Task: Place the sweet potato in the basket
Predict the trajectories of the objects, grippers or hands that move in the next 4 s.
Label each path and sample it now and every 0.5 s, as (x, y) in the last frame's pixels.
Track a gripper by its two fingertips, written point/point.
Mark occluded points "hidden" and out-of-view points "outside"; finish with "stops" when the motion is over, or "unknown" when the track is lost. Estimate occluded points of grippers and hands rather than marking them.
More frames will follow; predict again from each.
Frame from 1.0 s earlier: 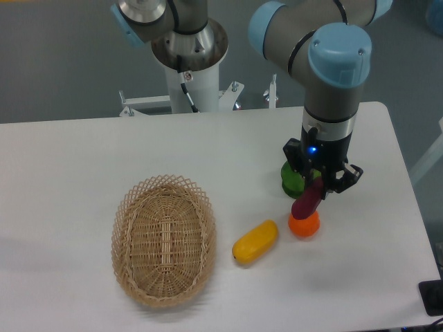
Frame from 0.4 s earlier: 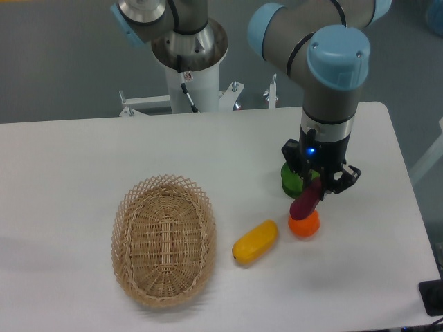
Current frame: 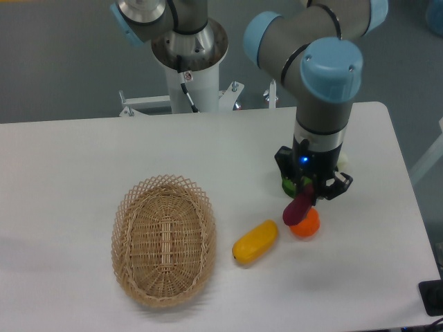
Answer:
purple sweet potato: (302, 203) (242, 221) (181, 246) (166, 249) stops
gripper: (316, 201)/(301, 193) (257, 215)/(242, 208) (191, 243)/(178, 236) (177, 247)/(166, 240) (178, 249)/(159, 237) (188, 262)/(154, 242) (268, 241)/(226, 225) (322, 196)/(281, 174) (331, 180)/(292, 157)

